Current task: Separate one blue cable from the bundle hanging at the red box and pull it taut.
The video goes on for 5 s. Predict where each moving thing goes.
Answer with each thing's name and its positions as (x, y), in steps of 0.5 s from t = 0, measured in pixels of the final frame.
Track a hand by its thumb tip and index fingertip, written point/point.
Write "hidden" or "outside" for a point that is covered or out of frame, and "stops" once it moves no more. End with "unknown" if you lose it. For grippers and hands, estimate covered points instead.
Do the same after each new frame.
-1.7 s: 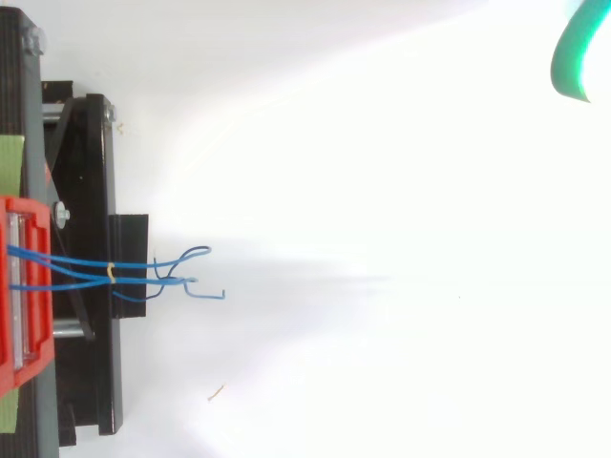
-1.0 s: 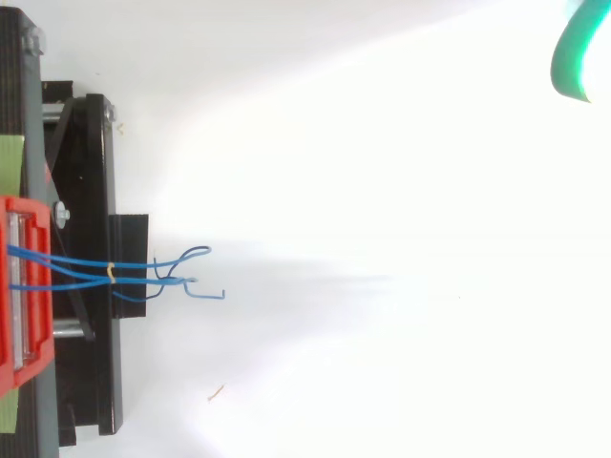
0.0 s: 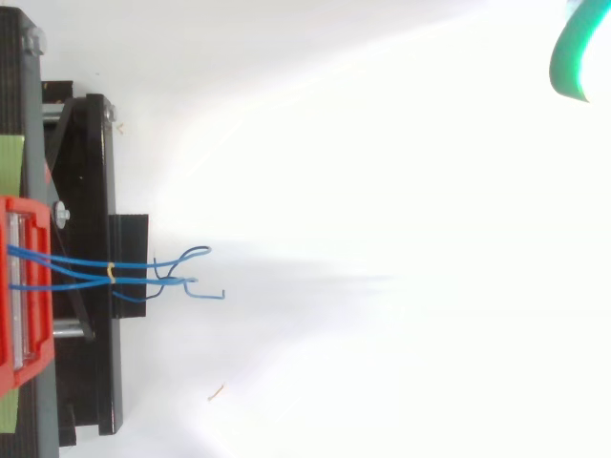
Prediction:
five-fingered robot hand: (609, 143)/(577, 94) (609, 169)/(505, 132) (602, 181)/(426, 155) (530, 181)/(361, 158) (436, 187)/(293, 165) (315, 211)/(204, 194) (255, 219)/(167, 225) (239, 242)/(150, 252) (220, 253)/(136, 273) (216, 264)/(131, 284) (210, 262)/(118, 281)

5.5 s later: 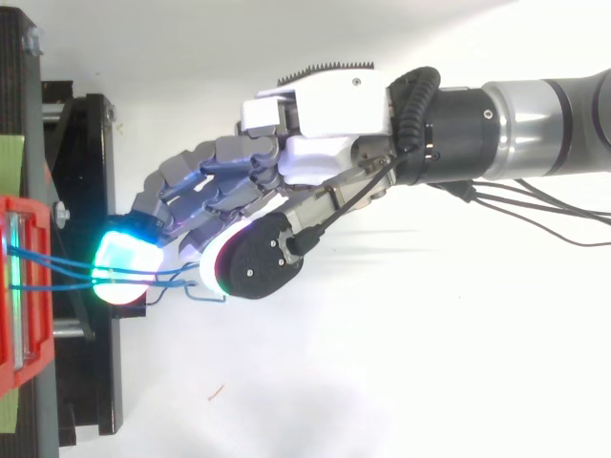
blue cable: (128, 272) (126, 284) (128, 285) (129, 285) (132, 275) (134, 255) (135, 243) (138, 239) (139, 231) (139, 228) (139, 226)
blue cable: (122, 281) (120, 294) (120, 301) (120, 309) (123, 301) (126, 280) (129, 266) (133, 262) (137, 251) (140, 245) (141, 241)
blue cable: (115, 282) (114, 294) (114, 301) (114, 308) (116, 301) (119, 281) (122, 269) (126, 264) (130, 253) (133, 247) (133, 243)
five-fingered robot hand: (207, 278)/(115, 294) (205, 303)/(112, 312) (201, 323)/(105, 328) (197, 342)/(99, 344) (196, 335)/(100, 338) (193, 312)/(106, 315) (187, 298)/(118, 302) (183, 292)/(135, 301) (181, 271)/(140, 292) (176, 258)/(137, 281) (180, 270)/(141, 273)

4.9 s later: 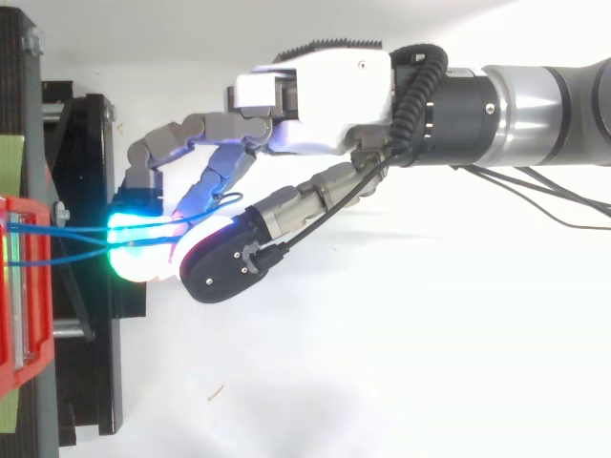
blue cable: (138, 227) (142, 222) (143, 211) (146, 210) (153, 219) (157, 228) (157, 234) (157, 234) (157, 234) (159, 232) (162, 229)
blue cable: (140, 242) (143, 238) (146, 223) (149, 219) (156, 227) (161, 234) (161, 240) (161, 241) (162, 240) (165, 238) (168, 235)
blue cable: (133, 244) (136, 239) (138, 226) (141, 223) (147, 231) (151, 238) (152, 244) (152, 245) (152, 244) (155, 241) (158, 239)
five-fingered robot hand: (180, 272)/(138, 274) (180, 263)/(153, 272) (175, 245)/(157, 256) (182, 244)/(163, 249) (199, 266)/(174, 257) (215, 290)/(179, 265) (220, 302)/(181, 273) (204, 288)/(181, 273) (194, 277)/(180, 272) (195, 282)/(183, 270) (197, 287)/(188, 268)

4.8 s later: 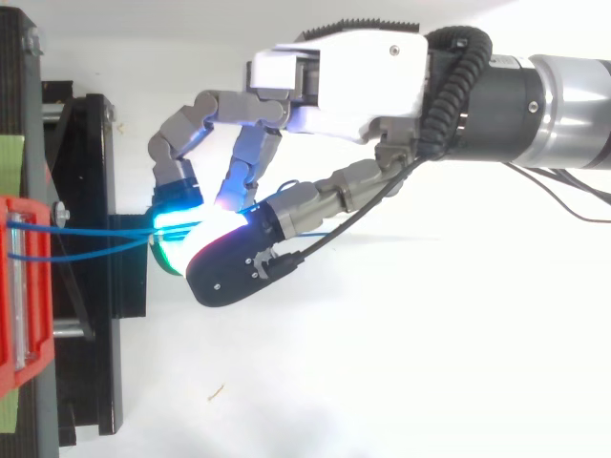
blue cable: (162, 229) (161, 228) (164, 226) (166, 224) (166, 225) (165, 234) (165, 248) (167, 271) (161, 257) (154, 244) (149, 234)
blue cable: (168, 235) (168, 235) (171, 233) (175, 230) (175, 231) (173, 240) (172, 255) (174, 281) (169, 276) (164, 271) (159, 268)
blue cable: (158, 239) (158, 239) (160, 237) (162, 236) (162, 236) (161, 246) (160, 260) (160, 283) (155, 280) (150, 277) (146, 276)
five-fingered robot hand: (187, 274)/(187, 267) (211, 306)/(188, 268) (199, 297)/(187, 267) (187, 287)/(185, 266) (185, 278)/(183, 268) (179, 286)/(181, 277) (177, 305)/(182, 290) (194, 344)/(193, 316) (184, 327)/(183, 303) (174, 309)/(174, 289) (166, 296)/(166, 280)

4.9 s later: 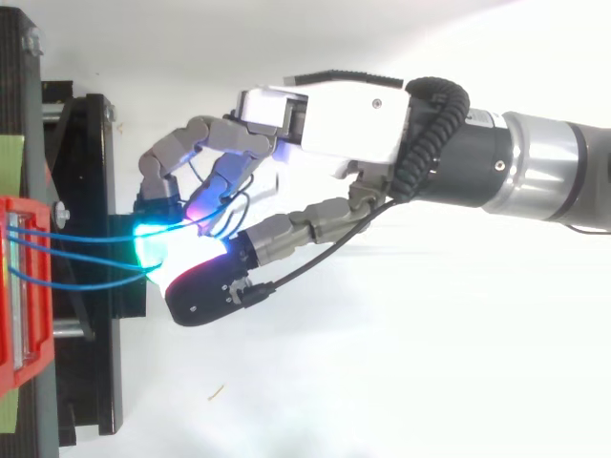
blue cable: (149, 233) (148, 239) (148, 244) (146, 250) (144, 253) (143, 259) (144, 260) (142, 259) (146, 257) (147, 255) (151, 253)
blue cable: (159, 267) (158, 273) (157, 279) (154, 284) (149, 280) (145, 277) (151, 283) (147, 279) (146, 260) (158, 270) (158, 260)
blue cable: (146, 274) (145, 284) (145, 294) (143, 308) (138, 329) (136, 317) (142, 329) (138, 332) (136, 317) (137, 359) (144, 323)
five-fingered robot hand: (166, 295)/(166, 279) (164, 302)/(164, 286) (163, 308)/(162, 293) (166, 319)/(161, 300) (182, 340)/(162, 306) (173, 335)/(165, 308) (190, 343)/(169, 309) (174, 329)/(164, 306) (158, 302)/(158, 304) (190, 343)/(172, 304) (186, 329)/(177, 302)

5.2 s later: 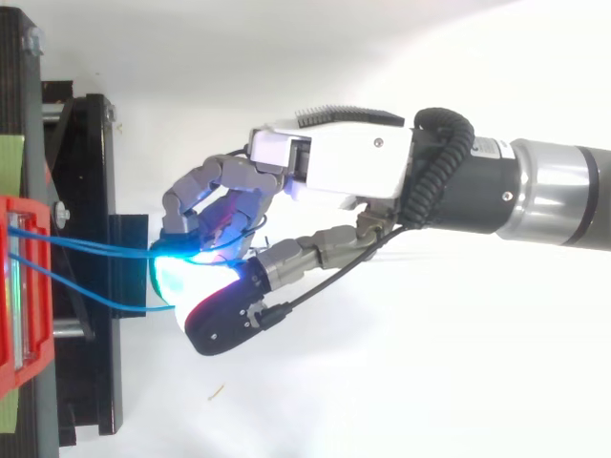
blue cable: (153, 253) (167, 247) (167, 259) (167, 248) (169, 237) (174, 244) (176, 266) (176, 271) (170, 265) (168, 260) (165, 263)
blue cable: (158, 257) (173, 251) (171, 264) (171, 252) (174, 239) (182, 249) (188, 288) (187, 288) (175, 268) (171, 268) (163, 280)
blue cable: (146, 309) (160, 290) (159, 301) (159, 291) (162, 279) (167, 287) (169, 318) (168, 335) (164, 313) (162, 315) (160, 325)
five-fingered robot hand: (184, 323)/(179, 301) (207, 314)/(198, 289) (208, 309)/(197, 298) (206, 283)/(194, 279) (203, 257)/(196, 257) (203, 278)/(202, 263) (214, 320)/(206, 282) (229, 346)/(209, 289) (216, 329)/(206, 289) (208, 308)/(204, 286) (223, 337)/(206, 290)

